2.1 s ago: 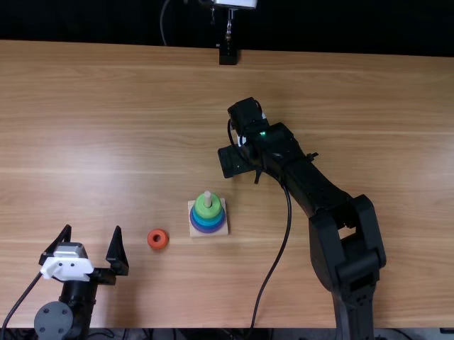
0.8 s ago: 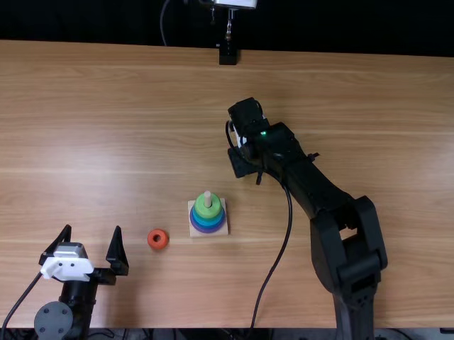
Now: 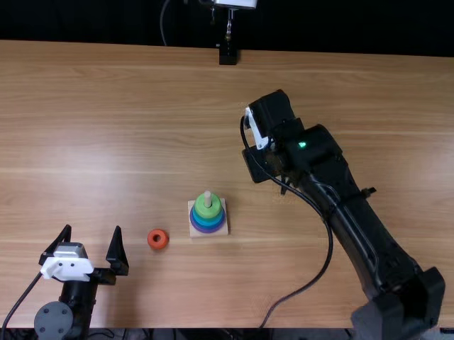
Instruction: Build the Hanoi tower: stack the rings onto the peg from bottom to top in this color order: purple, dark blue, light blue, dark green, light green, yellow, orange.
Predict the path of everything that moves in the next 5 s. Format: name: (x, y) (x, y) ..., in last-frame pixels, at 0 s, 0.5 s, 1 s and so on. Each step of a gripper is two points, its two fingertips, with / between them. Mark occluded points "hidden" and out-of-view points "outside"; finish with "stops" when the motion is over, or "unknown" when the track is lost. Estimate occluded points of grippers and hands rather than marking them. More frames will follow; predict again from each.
robot's right gripper: (249, 162)/(271, 152) (226, 178)/(247, 165) (210, 190)/(230, 175) (204, 195)/(224, 179) (198, 199)/(218, 183) (198, 199)/(218, 183) (192, 205)/(211, 188) (192, 206)/(211, 188) (192, 206)/(211, 188) (196, 200)/(215, 183) (196, 201)/(216, 183)

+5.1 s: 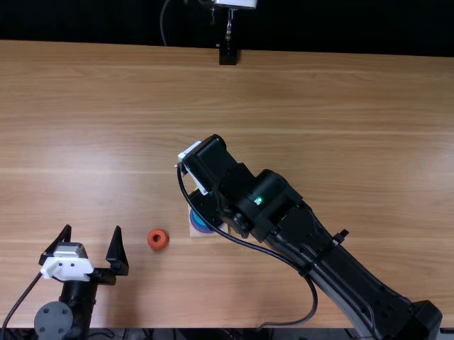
robot's left gripper: (72, 225)/(119, 227) (72, 225)/(119, 227) (72, 225)/(119, 227) (72, 225)/(119, 227) (72, 225)/(119, 227) (72, 225)/(119, 227) (72, 225)/(119, 227) (72, 225)/(119, 227) (72, 225)/(119, 227) (73, 225)/(120, 227) (79, 218)/(127, 226)
robot's right gripper: (196, 201)/(216, 184) (196, 201)/(216, 184) (194, 208)/(224, 182) (192, 172)/(231, 145) (318, 110)/(382, 98) (360, 200)/(414, 205) (341, 232)/(388, 237) stops

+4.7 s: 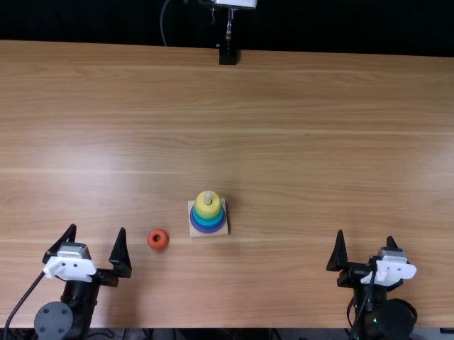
robot's left gripper: (79, 224)/(125, 229) (69, 203)/(122, 213) (100, 191)/(149, 211) (120, 202)/(164, 215) (123, 222)/(165, 231) (135, 227)/(175, 239) (135, 231)/(175, 242) (135, 235)/(174, 247) (143, 237)/(168, 246) (142, 231)/(161, 238) (139, 213)/(159, 220)

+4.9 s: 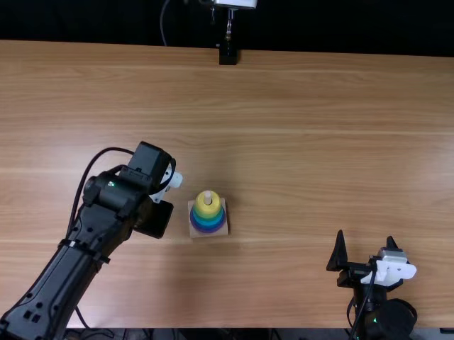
robot's left gripper: (140, 215)/(160, 222) (144, 198)/(166, 205) (172, 189)/(195, 196) (190, 195)/(212, 202) (195, 192)/(216, 200) (197, 192)/(218, 200) (205, 180)/(241, 192) (164, 108)/(212, 117) (59, 168)/(113, 163) (67, 227)/(114, 223) (72, 231)/(120, 234)

